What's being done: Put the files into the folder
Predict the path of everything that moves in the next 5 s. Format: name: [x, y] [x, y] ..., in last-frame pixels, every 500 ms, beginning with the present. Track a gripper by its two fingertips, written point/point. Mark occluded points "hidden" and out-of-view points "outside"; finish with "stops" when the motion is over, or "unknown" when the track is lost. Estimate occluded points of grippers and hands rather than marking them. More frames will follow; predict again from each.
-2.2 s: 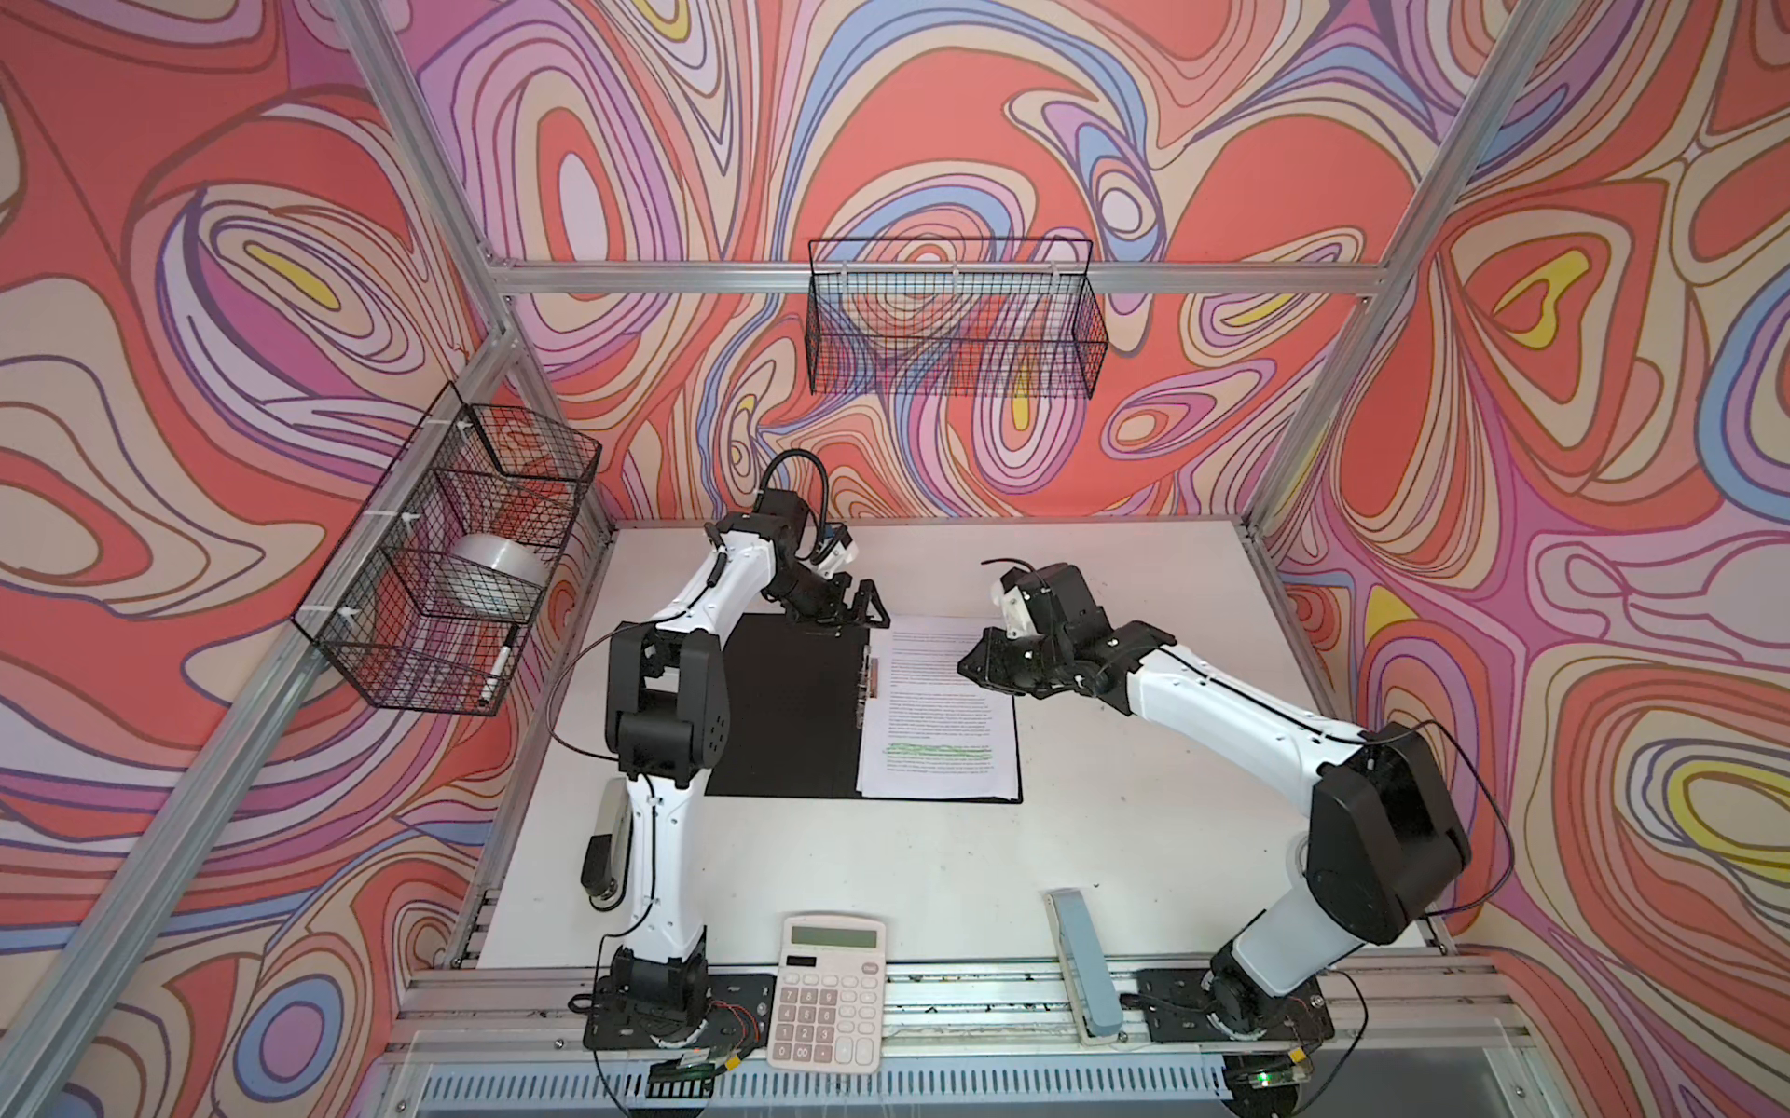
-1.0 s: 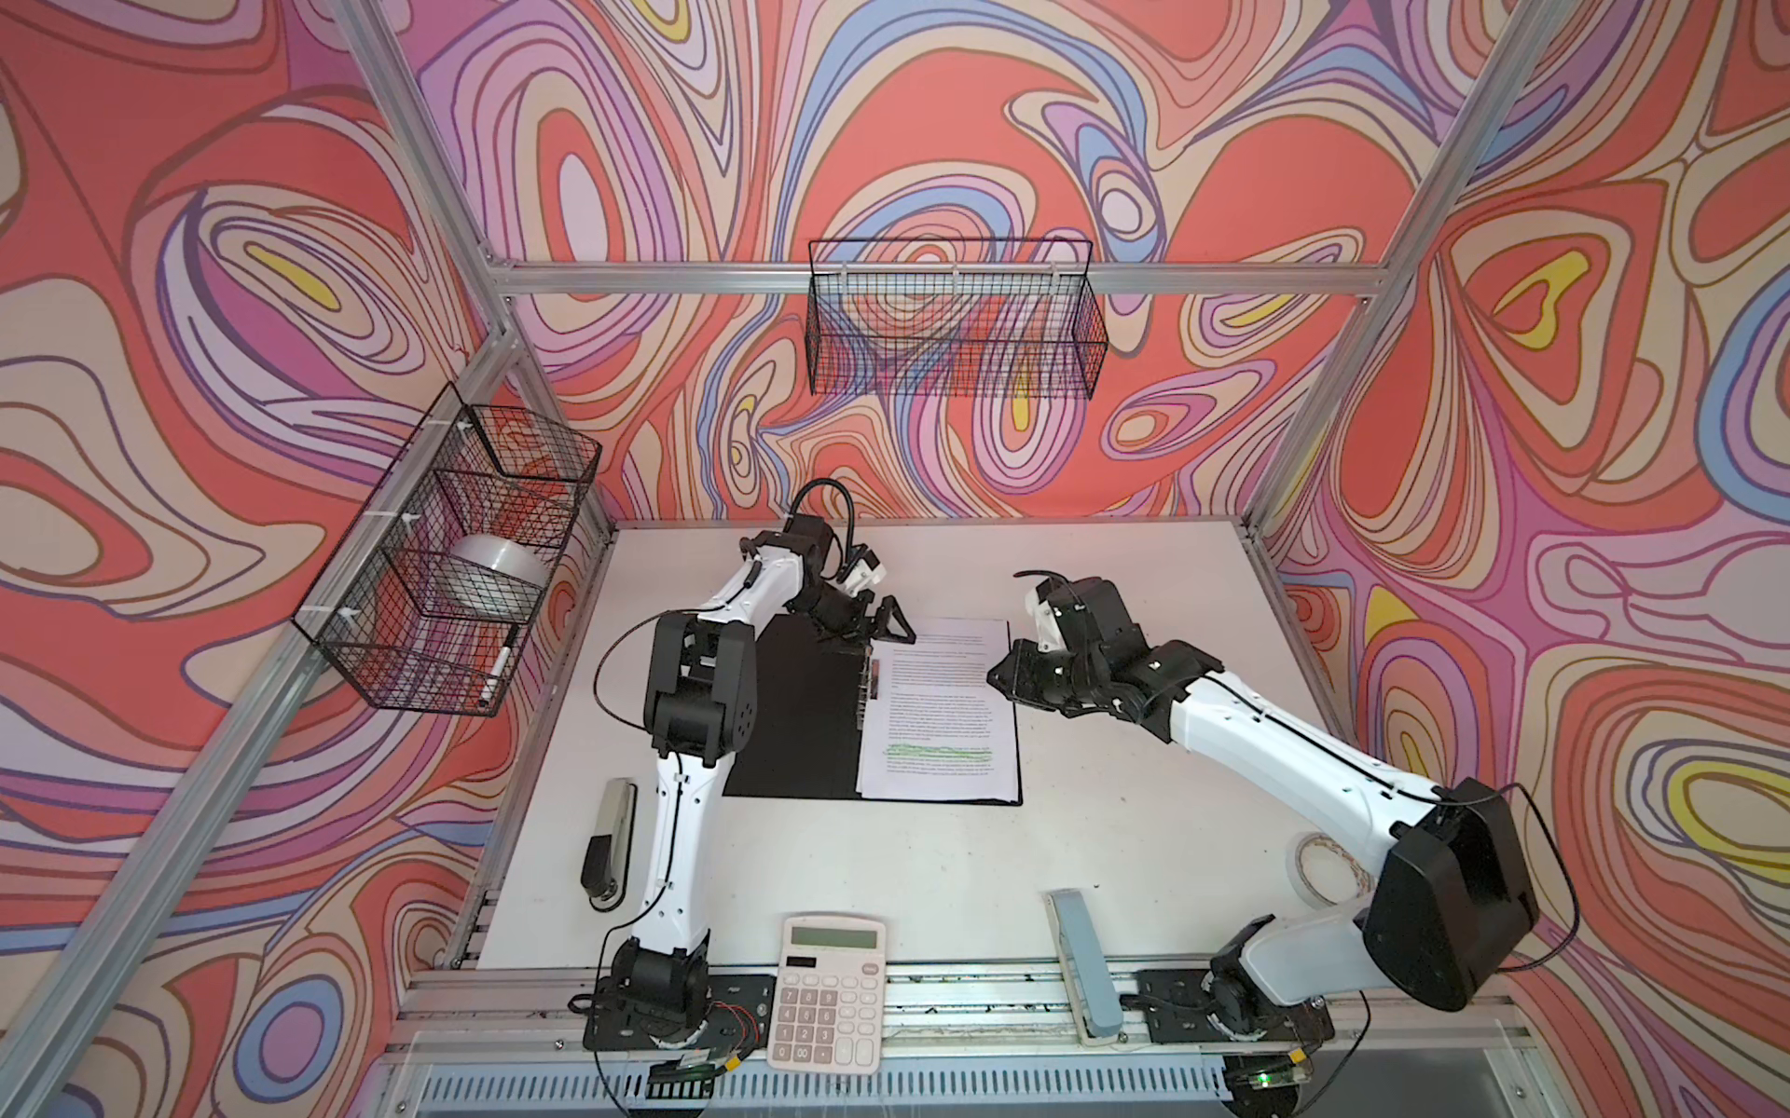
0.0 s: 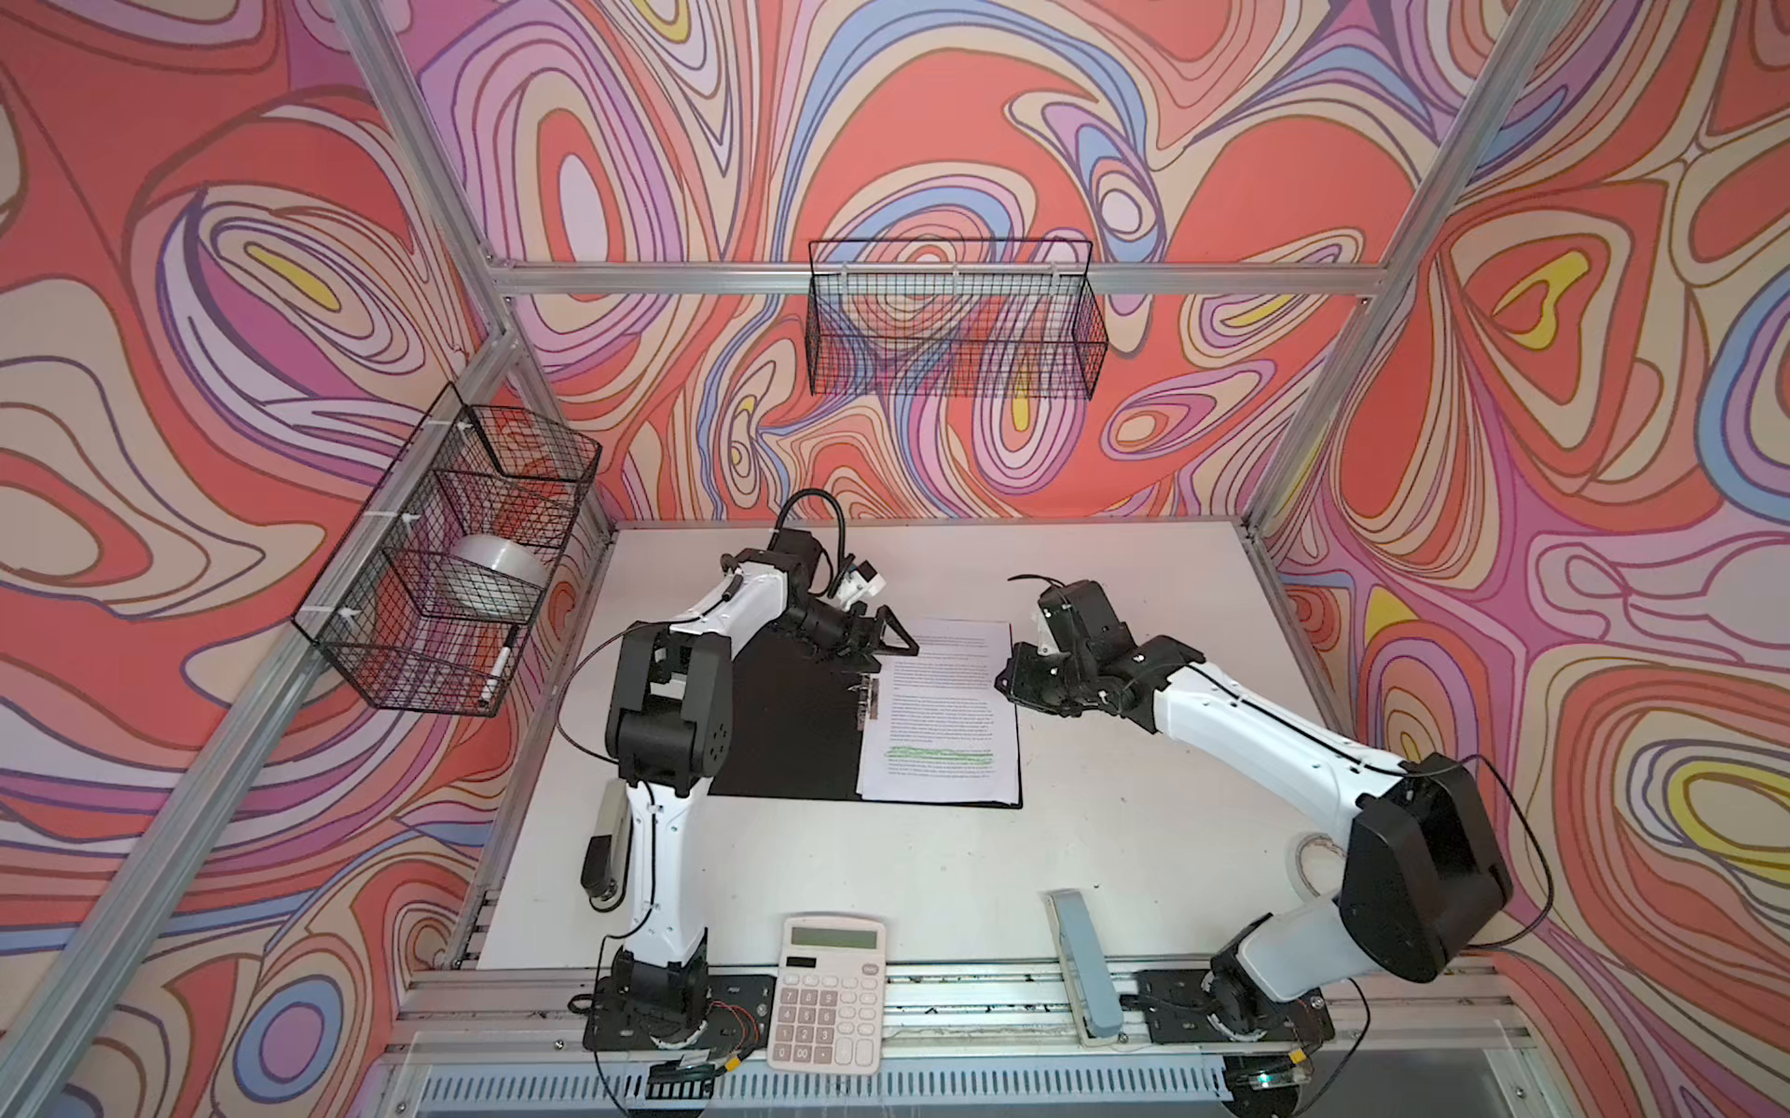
blue folder with black interior: [850, 710] [850, 710] [850, 710] [858, 710] [885, 710] stops
white printed paper sheets: [940, 710] [940, 710] [940, 710] [949, 710] [977, 703] stops
robot's left gripper: [882, 668]/[916, 651] [813, 666]/[856, 644] [839, 695]/[871, 656] [865, 703]/[897, 663] [895, 702]/[928, 660] [861, 705]/[896, 665] [780, 680]/[835, 670] [761, 695]/[818, 695] stops
robot's right gripper: [997, 681]/[1008, 685] [1021, 693]/[1032, 697] [1033, 697]/[1044, 702] [1039, 701]/[1050, 706] [1052, 701]/[1064, 707] [1073, 686]/[1086, 691] [984, 620]/[996, 622] [889, 674]/[898, 673] [890, 673]/[898, 672] [894, 684]/[901, 682] [899, 689]/[906, 687]

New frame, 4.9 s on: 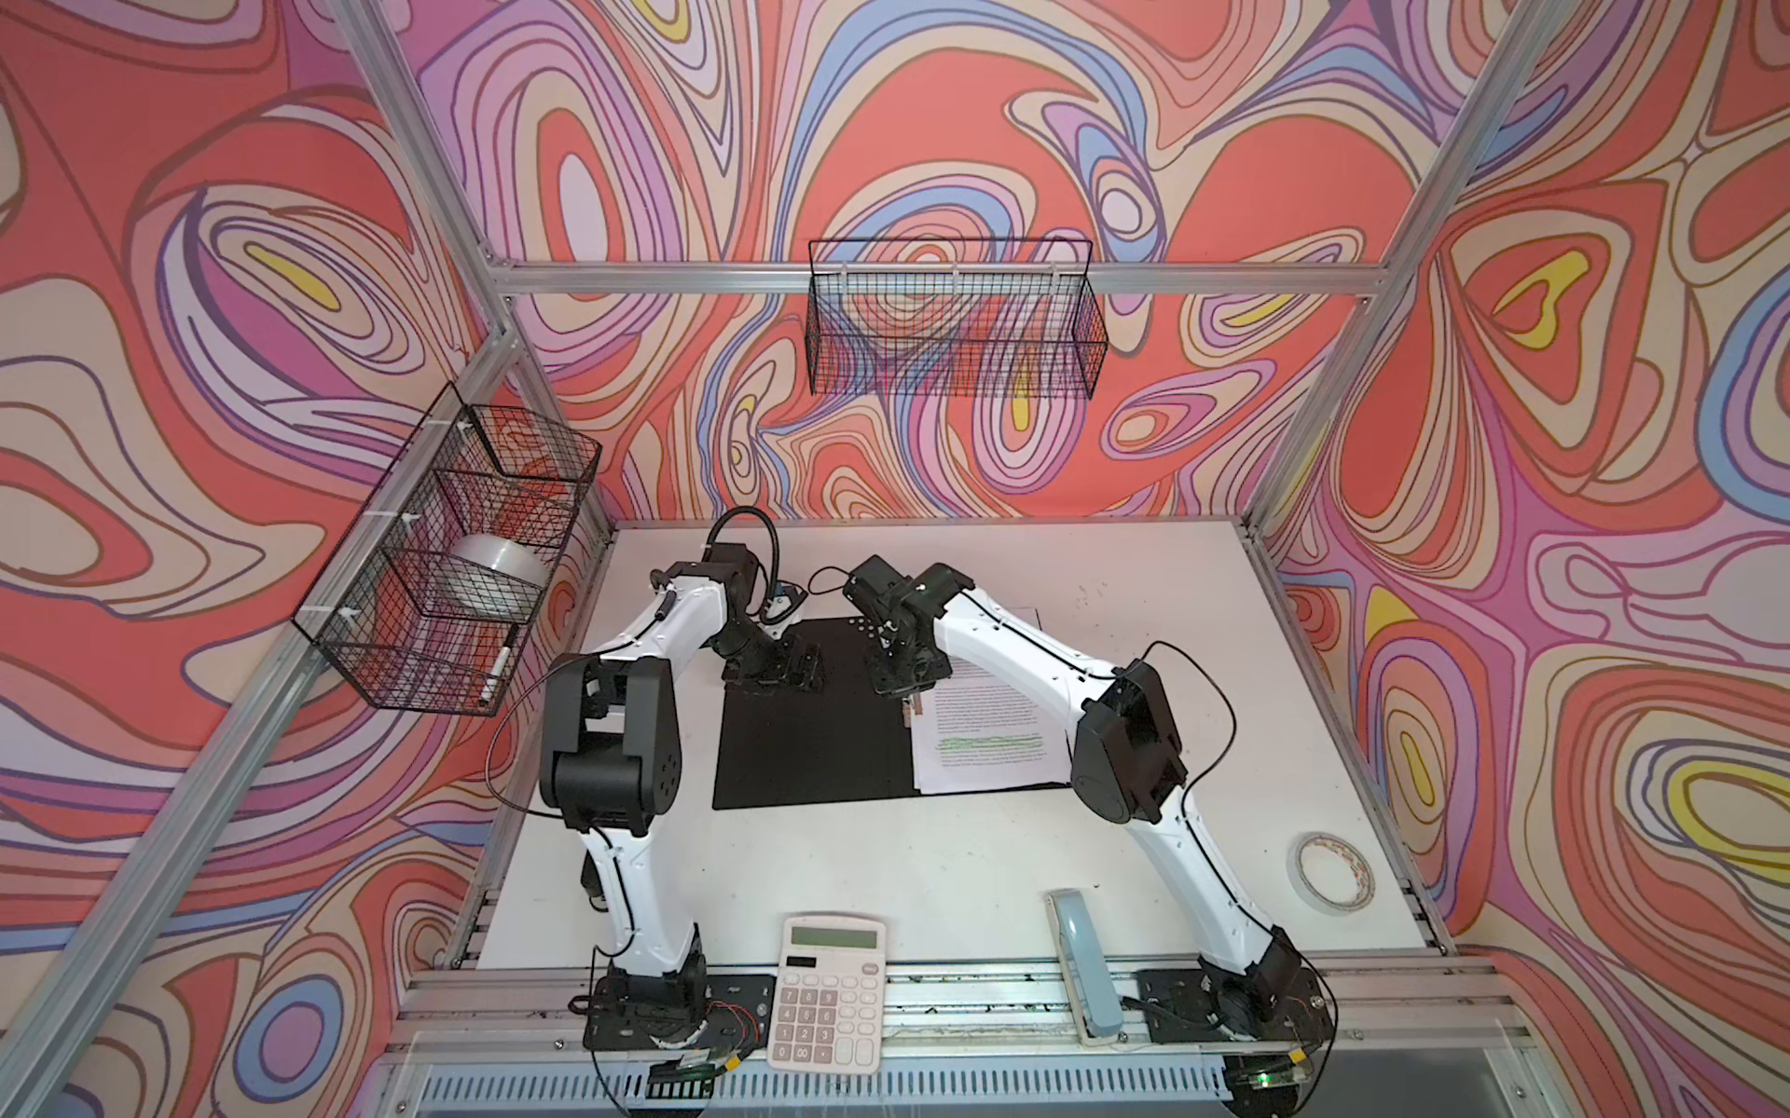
robot's left gripper: [774, 691]/[825, 690] [774, 693]/[825, 692] [776, 696]/[827, 694] [777, 697]/[827, 694] [776, 698]/[826, 695] [775, 699]/[825, 695] [775, 700]/[825, 696] [775, 700]/[823, 696] [777, 695]/[825, 690] [743, 685]/[798, 683] [718, 704]/[778, 698]
robot's right gripper: [897, 689]/[904, 687] [903, 690]/[908, 689] [905, 695]/[908, 694] [911, 705]/[913, 704] [912, 710]/[916, 709] [914, 719]/[917, 718] [916, 722]/[918, 721] [914, 722]/[917, 721] [910, 716]/[917, 714] [917, 664]/[934, 662] [1048, 670]/[1069, 679]

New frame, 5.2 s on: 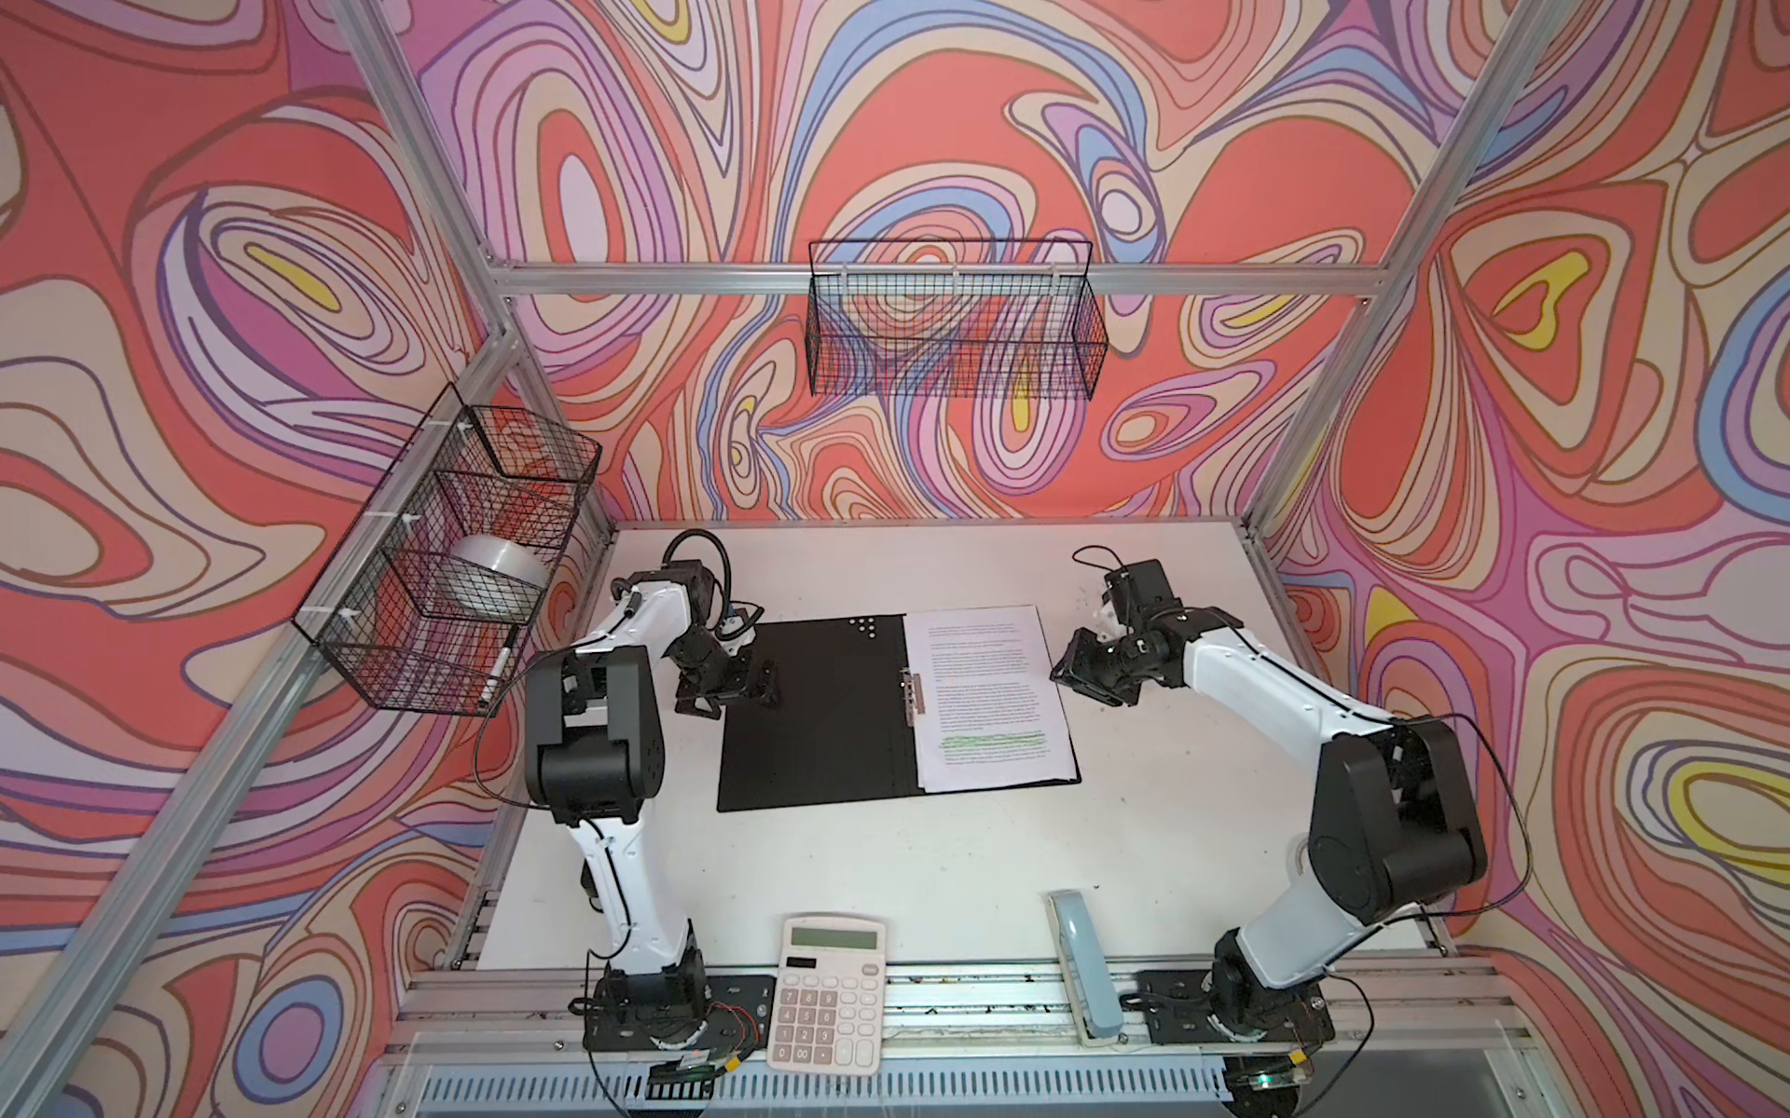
blue folder with black interior: [895, 707] [895, 707] [896, 707] [902, 708] [909, 710] [912, 710] [915, 710] [916, 710] [923, 713] stops
white printed paper sheets: [990, 699] [990, 699] [990, 699] [996, 701] [1003, 704] [1007, 704] [1007, 704] [1009, 704] [1016, 704] stops
robot's left gripper: [721, 715]/[778, 708] [719, 726]/[777, 717] [724, 726]/[778, 715] [733, 725]/[782, 713] [742, 723]/[787, 710] [745, 724]/[787, 712] [744, 722]/[785, 715] [746, 726]/[786, 716] [754, 728]/[792, 712] [757, 725]/[792, 705] [764, 716]/[795, 693]

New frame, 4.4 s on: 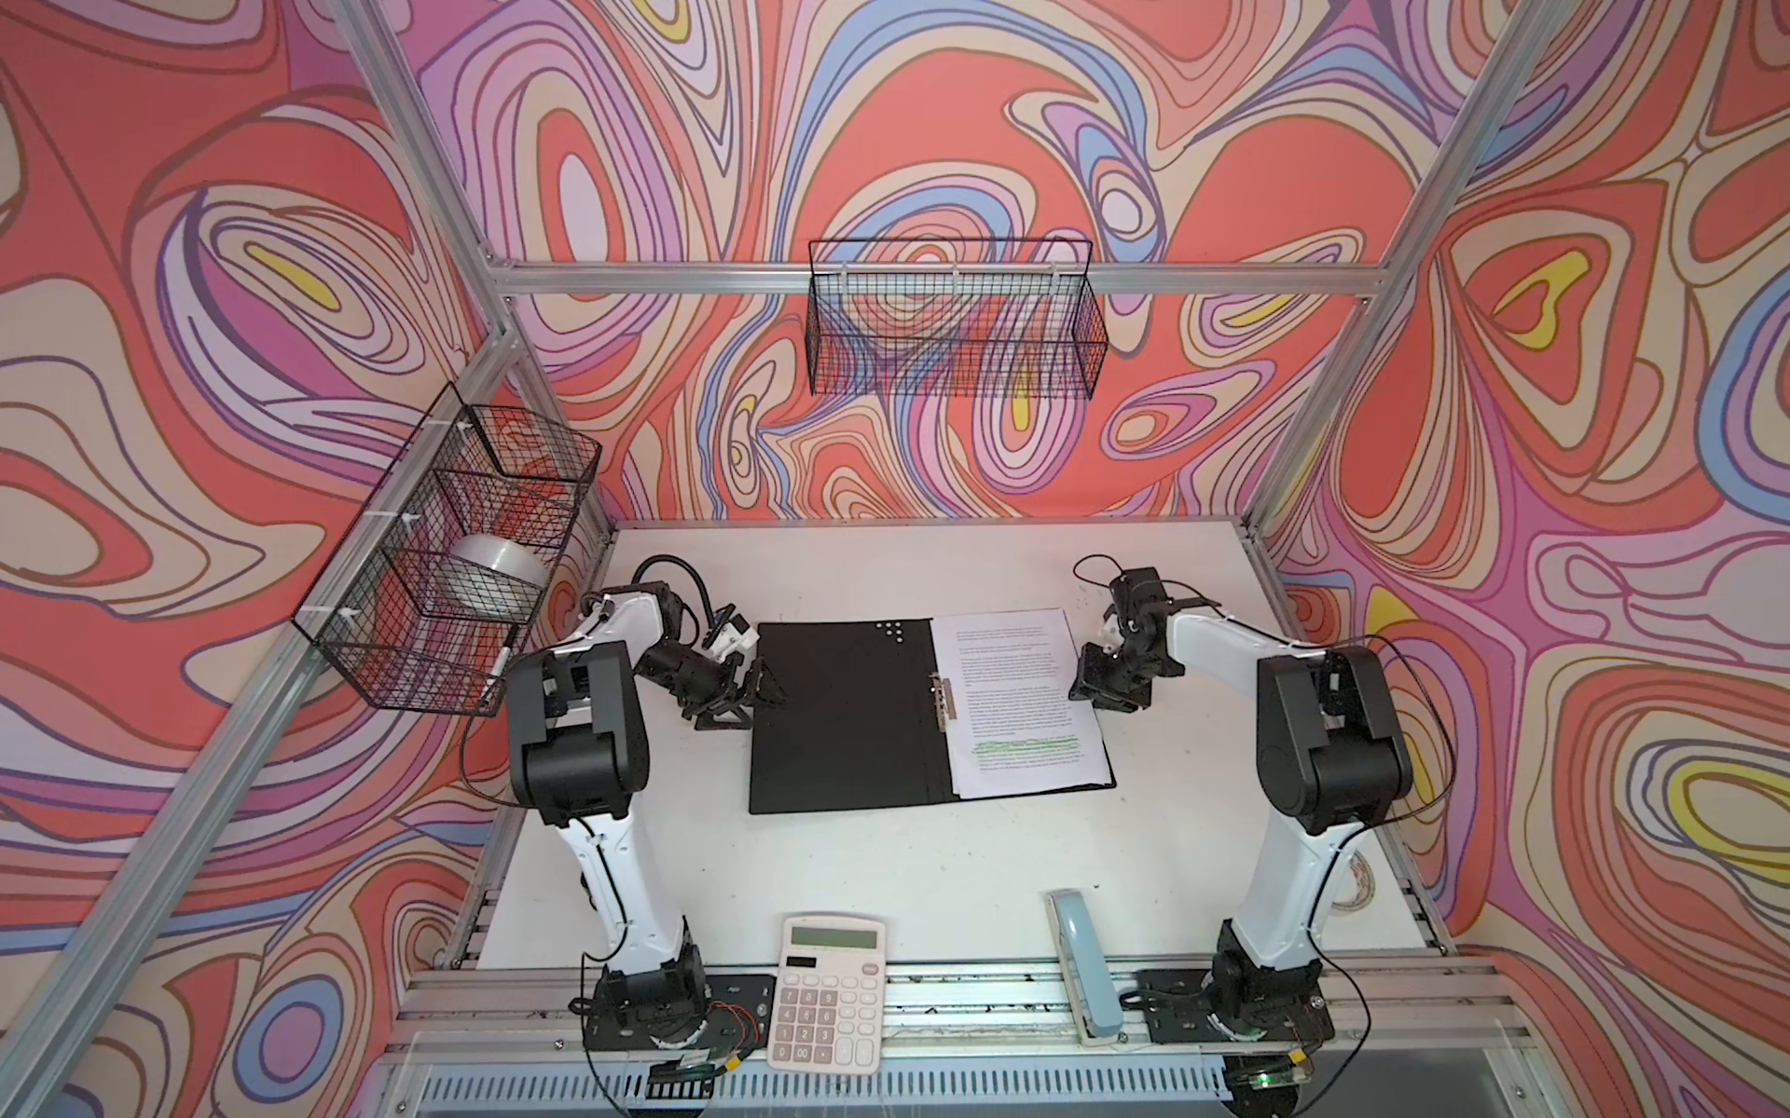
blue folder with black interior: [926, 713] [933, 708] [921, 702] [917, 696] [924, 692] [935, 690] [947, 690] [959, 690] [972, 690] stops
robot's left gripper: [755, 725]/[791, 706] [762, 718]/[794, 696] [785, 704]/[808, 677] [797, 688]/[814, 660] [793, 663]/[810, 637] [813, 646]/[836, 626] [828, 625]/[854, 609] [851, 623]/[878, 610] [887, 618]/[916, 607] [909, 623]/[940, 615] [913, 628]/[949, 622]
robot's right gripper: [1067, 697]/[1089, 705] [1072, 695]/[1094, 702] [1063, 695]/[1084, 703] [1048, 699]/[1069, 708] [1048, 699]/[1069, 707] [1044, 689]/[1065, 698] [1047, 664]/[1068, 672] [1048, 627]/[1069, 637] [1014, 622]/[1025, 638] [988, 605]/[995, 622] [978, 595]/[983, 612]

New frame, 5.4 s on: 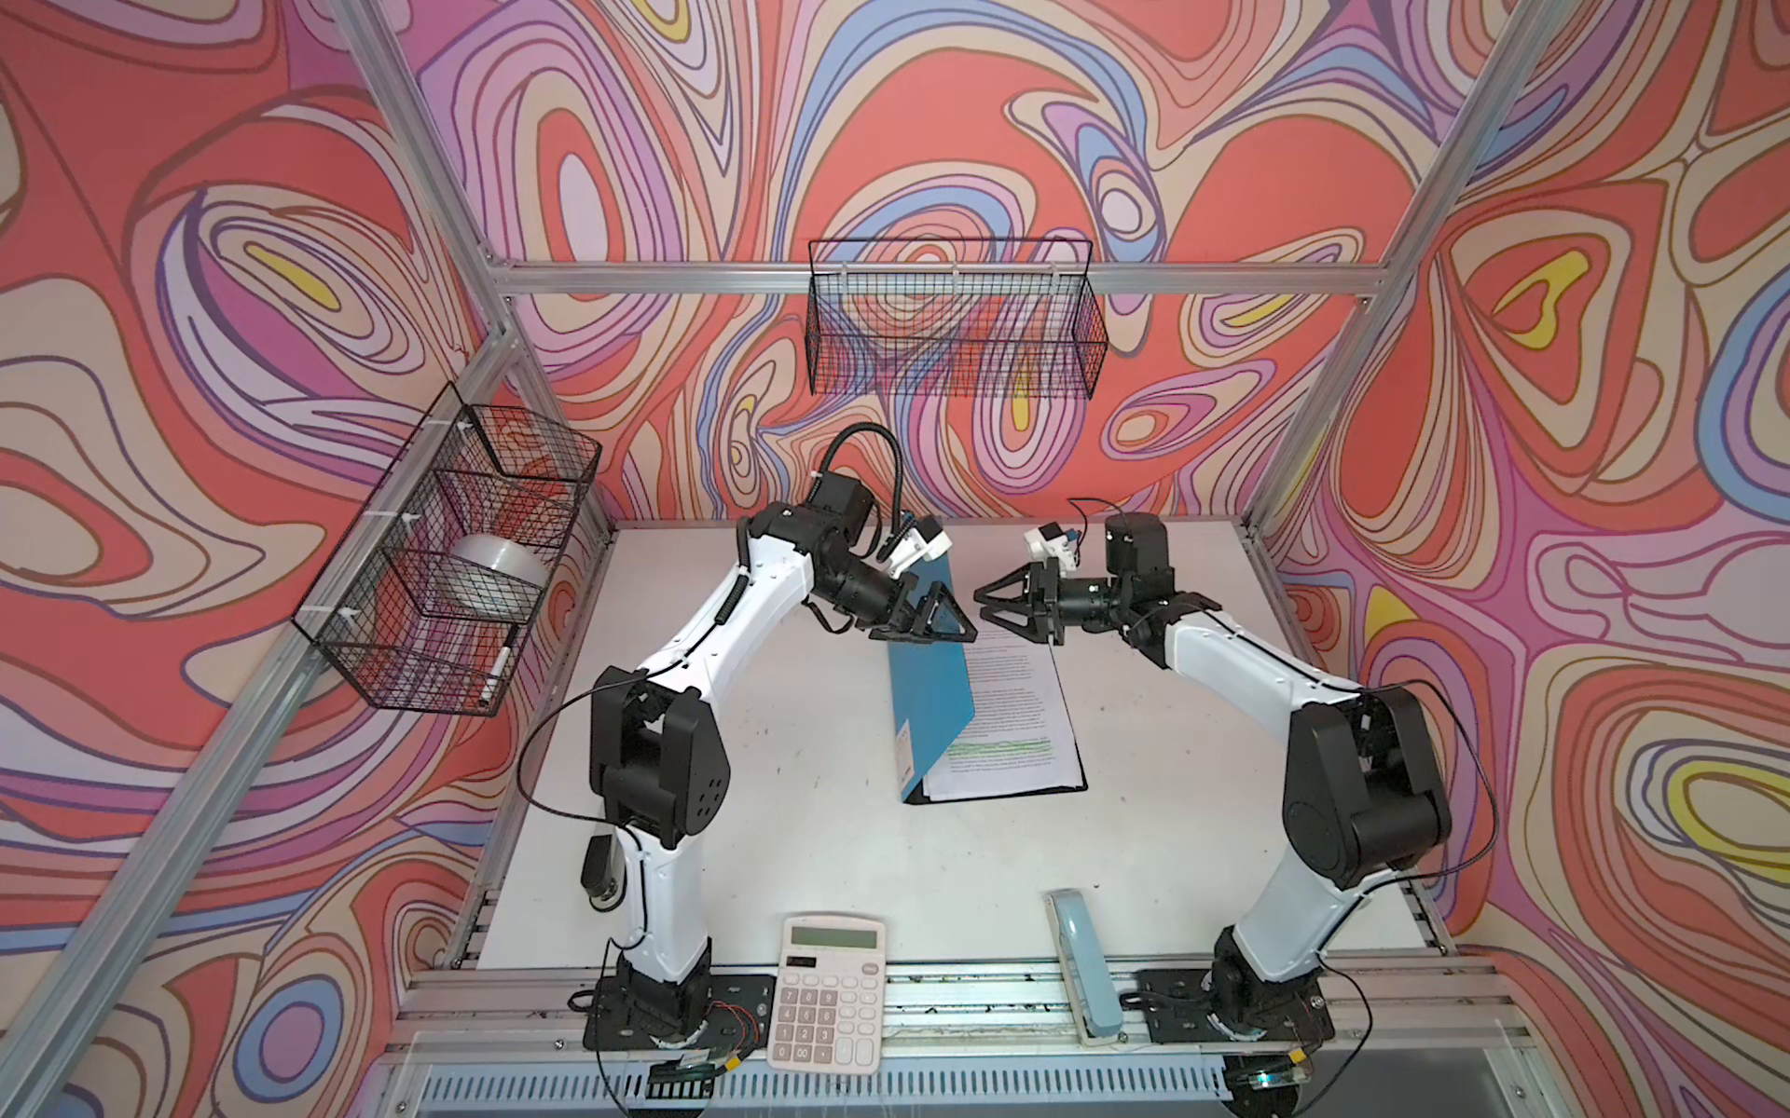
blue folder with black interior: [982, 685] [982, 682] [982, 682] [983, 685] [985, 689] [987, 695] [990, 704] [990, 704] [990, 704] [975, 704] [951, 706]
robot's left gripper: [934, 638]/[972, 636] [932, 623]/[971, 624] [903, 603]/[942, 599] [884, 607]/[922, 598] [871, 633]/[908, 622] [869, 637]/[906, 625] [870, 637]/[906, 625] [870, 637]/[906, 625] [849, 650]/[889, 639] [839, 655]/[877, 643] [832, 658]/[870, 646]
robot's right gripper: [974, 595]/[980, 612] [974, 597]/[980, 614] [973, 610]/[981, 627] [985, 622]/[998, 637] [1010, 661]/[1030, 672] [1034, 680]/[1058, 689] [1049, 678]/[1075, 686] [1050, 684]/[1077, 692] [1045, 708]/[1070, 717] [1035, 703]/[1060, 712] [999, 694]/[1023, 702]

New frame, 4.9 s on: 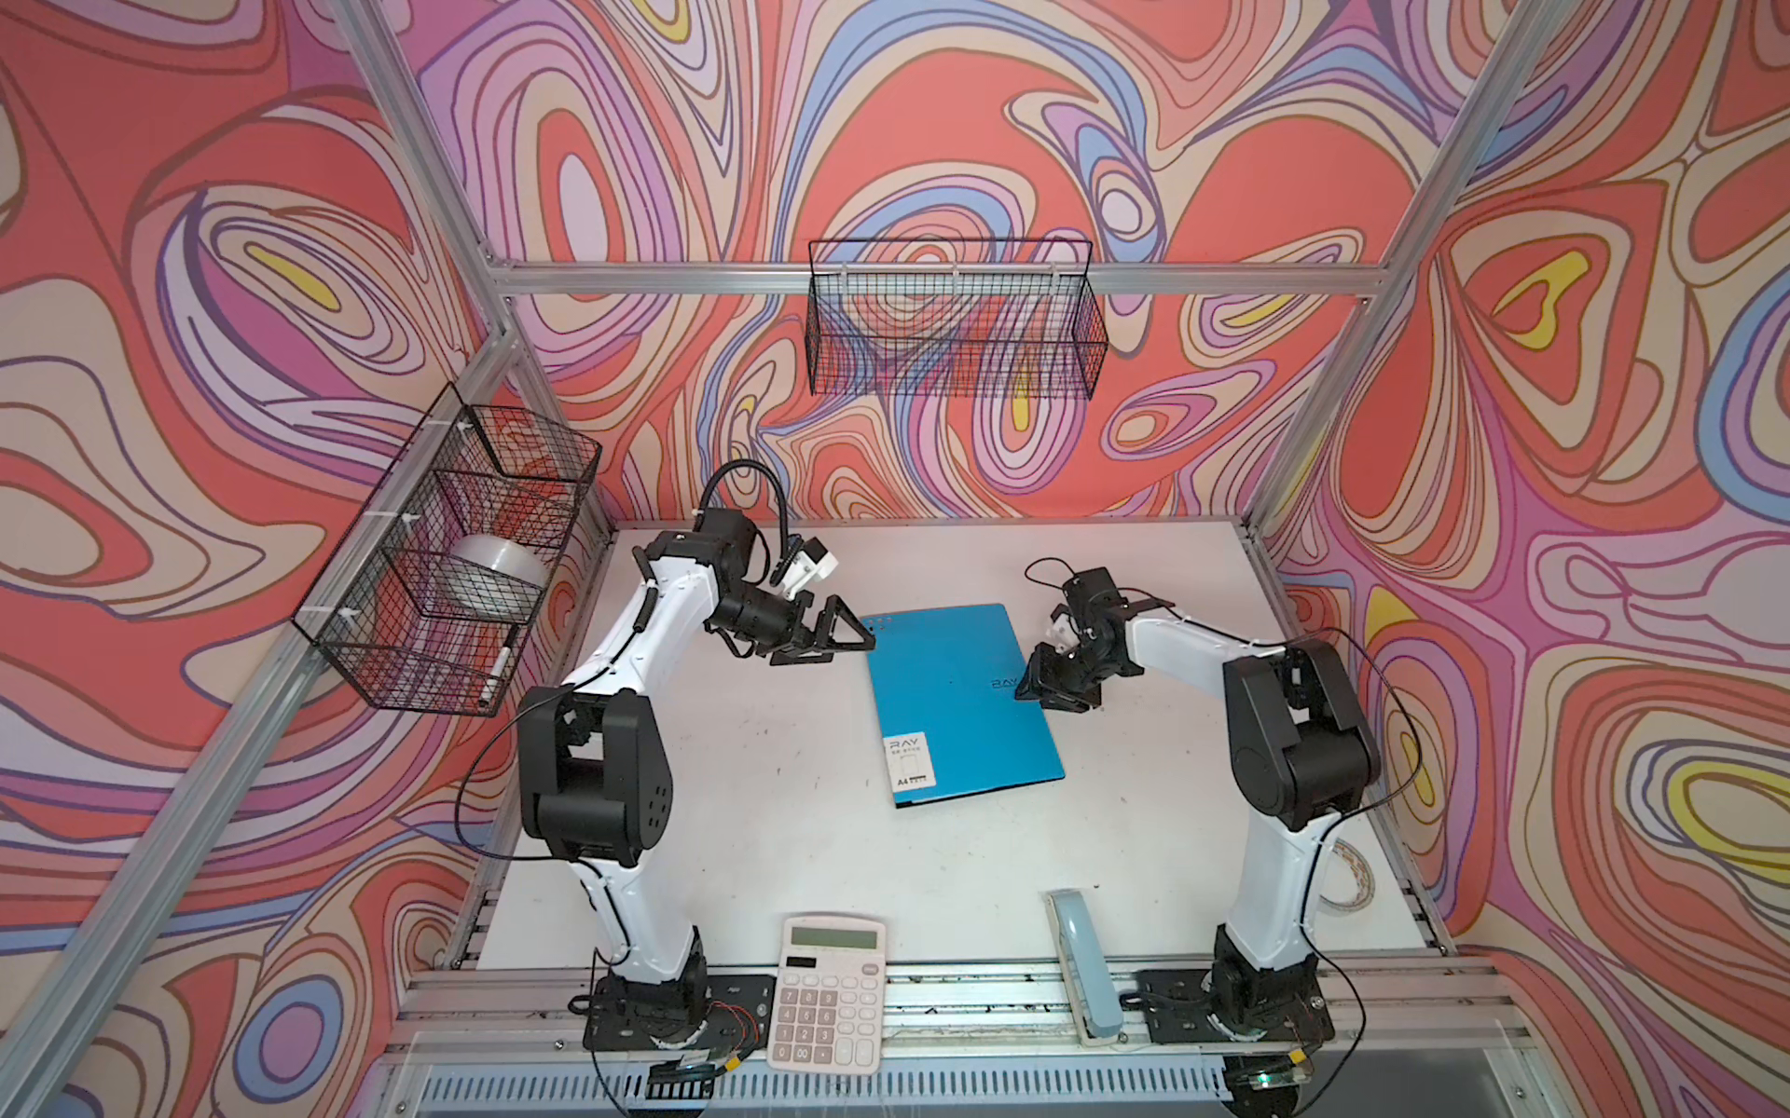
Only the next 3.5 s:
blue folder with black interior: [962, 704] [920, 710] [895, 713] stops
robot's left gripper: [833, 656]/[871, 644] [824, 662]/[863, 649] [788, 676]/[837, 663] [711, 674]/[777, 677] [692, 698]/[760, 701] [691, 709]/[758, 710] [688, 671]/[756, 670] [689, 675]/[756, 674]
robot's right gripper: [1015, 696]/[1038, 705] [969, 694]/[993, 700] [964, 721]/[991, 727] [1002, 622]/[1059, 629] [1098, 637]/[1165, 642] [1148, 678]/[1217, 686] [1133, 651]/[1195, 657] [1130, 643]/[1192, 648]

